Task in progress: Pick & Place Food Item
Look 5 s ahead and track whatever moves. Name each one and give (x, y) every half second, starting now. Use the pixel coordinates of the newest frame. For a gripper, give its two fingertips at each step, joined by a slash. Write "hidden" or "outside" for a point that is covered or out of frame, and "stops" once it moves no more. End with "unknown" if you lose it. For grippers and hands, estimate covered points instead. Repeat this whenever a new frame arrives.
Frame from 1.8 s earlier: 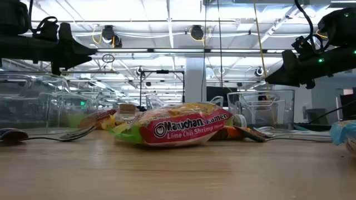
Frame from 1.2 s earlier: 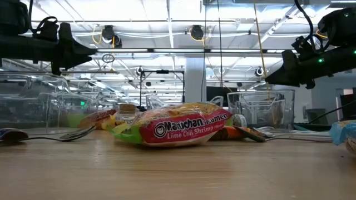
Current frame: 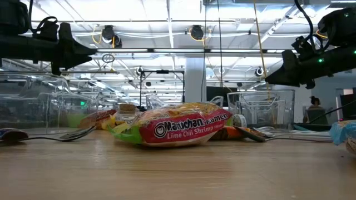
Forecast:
robot's left gripper: (94, 58)/(97, 52) (94, 58)/(97, 52) (94, 58)/(97, 52) (94, 58)/(97, 52) (94, 58)/(97, 52) (94, 52)/(95, 42) (77, 1)/outside outside outside outside outside
robot's right gripper: (267, 88)/(270, 89) (267, 88)/(270, 89) (267, 88)/(270, 89) (255, 32)/(256, 36) (230, 9)/(231, 14) (217, 15)/(217, 21) (216, 17)/(217, 22) (217, 5)/(217, 13) (217, 1)/(216, 16) outside/(215, 16) outside/(215, 17)

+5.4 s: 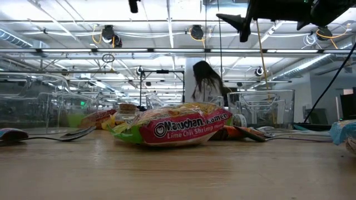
robot's left gripper: outside (140, 3)/outside (134, 31)/(144, 20) (126, 41)/(136, 33) (123, 66)/(131, 60) (116, 86)/(124, 85) (118, 98)/(128, 99) (116, 108)/(126, 111) (114, 110)/(120, 113) (115, 111)/(117, 112) (114, 109)/(114, 109)
robot's right gripper: outside/(215, 12) outside/(215, 20) (218, 8)/(215, 28) (219, 22)/(218, 40) (219, 31)/(219, 48) (219, 42)/(222, 57) (220, 45)/(223, 60) (220, 47)/(224, 62) stops

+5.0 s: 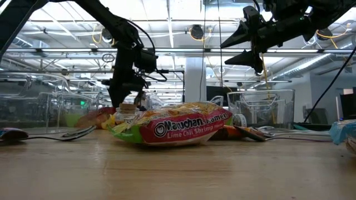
red and yellow ramen packet: (99, 118) (115, 105) (121, 83) (135, 49) (154, 27) (161, 22) (165, 20) (173, 21) (174, 25) (174, 28) (177, 31)
robot's left gripper: (114, 109)/(114, 109) (124, 88)/(124, 88) (122, 70)/(122, 70) (139, 28)/(139, 28) (159, 7)/(159, 7) outside outside outside outside (173, 2)/(173, 0) (177, 1)/outside
robot's right gripper: (221, 48)/(225, 63) (221, 48)/(225, 63) (218, 37)/(221, 52) (213, 10)/(213, 24) outside/(194, 12) outside/(179, 3) outside/(173, 2) outside/(175, 10) outside/(175, 7) (177, 5)/(177, 5) (177, 12)/(177, 12)

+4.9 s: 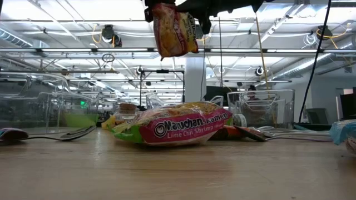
red and yellow ramen packet: (175, 31) (185, 30) (190, 21) (191, 21) (191, 20) (190, 19) (188, 21) (184, 27) (179, 33) (176, 37) (177, 35)
robot's left gripper: (174, 4)/(174, 0) (172, 5)/outside (172, 11)/(175, 2) (174, 7)/outside (181, 8)/outside (182, 8)/(182, 6) (181, 8)/(181, 8) (178, 12)/(178, 12) (177, 14)/(177, 14) (174, 20)/(174, 20) (175, 18)/(176, 18)
robot's right gripper: (177, 11)/(177, 11) (186, 12)/(186, 12) (193, 5)/(193, 5) (193, 6)/(193, 6) (193, 3)/(193, 3) (193, 3)/(193, 3) outside/(194, 1) outside outside/(190, 1) (183, 5)/(184, 16) (183, 15)/(184, 23)

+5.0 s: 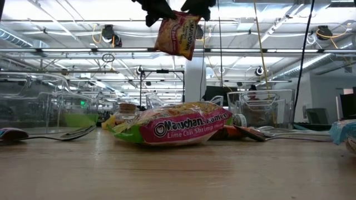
red and yellow ramen packet: (177, 35) (177, 32) (179, 31) (181, 31) (183, 31) (187, 32) (197, 36) (220, 43) (233, 57) (244, 74) (253, 90)
robot's left gripper: (175, 18)/(176, 18) (178, 13)/(178, 13) (177, 14)/(177, 14) (178, 14)/(178, 14) (178, 14)/(178, 14) (180, 14)/(181, 8) outside outside (135, 1)/outside (157, 2)/outside outside
robot's right gripper: (183, 15)/(184, 23) (178, 19)/(180, 27) (180, 21)/(181, 27) (184, 12)/(184, 13) (185, 14)/(185, 14) (186, 16)/(186, 16) (197, 17)/(197, 17) (219, 27)/(219, 27) (230, 43)/(230, 43) (246, 60)/(246, 60) (250, 79)/(250, 79)

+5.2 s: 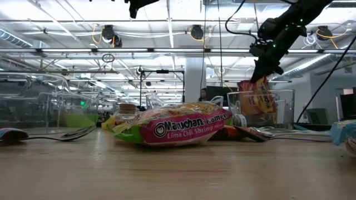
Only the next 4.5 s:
red and yellow ramen packet: (256, 97) (255, 104) (256, 110) stops
robot's left gripper: outside outside outside outside outside outside outside outside outside (131, 14)/(131, 5)
robot's right gripper: (251, 82)/(251, 82) (248, 91)/(248, 91) (251, 99)/(251, 99) (253, 99)/(253, 99) (254, 99)/(255, 99) (252, 94)/(256, 95) (242, 75)/(246, 77) (212, 29)/(213, 35) (197, 10)/(197, 18) (183, 13)/(184, 23)

